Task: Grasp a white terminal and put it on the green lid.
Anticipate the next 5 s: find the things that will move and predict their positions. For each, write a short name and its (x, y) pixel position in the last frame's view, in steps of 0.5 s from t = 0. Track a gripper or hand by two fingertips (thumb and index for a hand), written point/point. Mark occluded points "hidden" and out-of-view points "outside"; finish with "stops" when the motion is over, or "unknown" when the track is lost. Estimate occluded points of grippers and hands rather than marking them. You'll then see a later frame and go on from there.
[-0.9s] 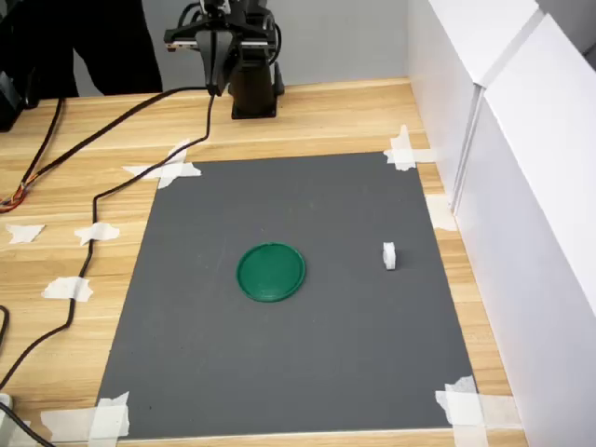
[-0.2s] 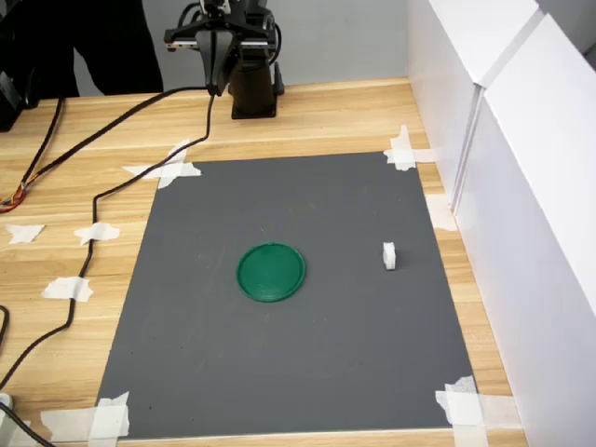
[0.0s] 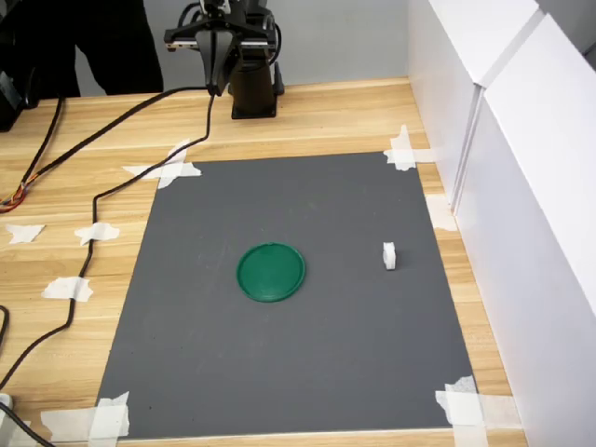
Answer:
gripper: (216, 94)/(216, 94) (216, 94)/(216, 94) (216, 94)/(216, 94) (217, 96)/(217, 96) (209, 80)/(209, 80) (216, 113)/(216, 113) (265, 130)/(238, 140) (303, 142)/(244, 162) (375, 156)/(323, 181) (408, 198)/(353, 223) (406, 224)/(355, 248)

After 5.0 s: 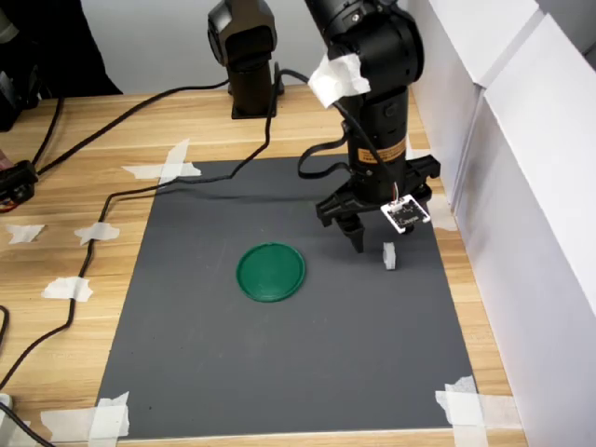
white terminal: (389, 256) (389, 256) (389, 256) (389, 256) (386, 252) (347, 242) (278, 238) (259, 249) stops
human hand: (11, 167)/(2, 169) (21, 175)/(11, 163) (29, 184)/(19, 161) (24, 193)/(21, 166) (17, 197)/(22, 169) outside outside outside outside outside outside
gripper: (406, 224)/(355, 248) (409, 238)/(357, 259) (418, 251)/(360, 263) (408, 257)/(369, 265) (393, 263)/(385, 264) (352, 246)/(343, 248) (278, 238)/(269, 240) (264, 258)/(256, 260) (287, 258)/(239, 271) (244, 191)/(213, 196) (181, 61)/(181, 61)

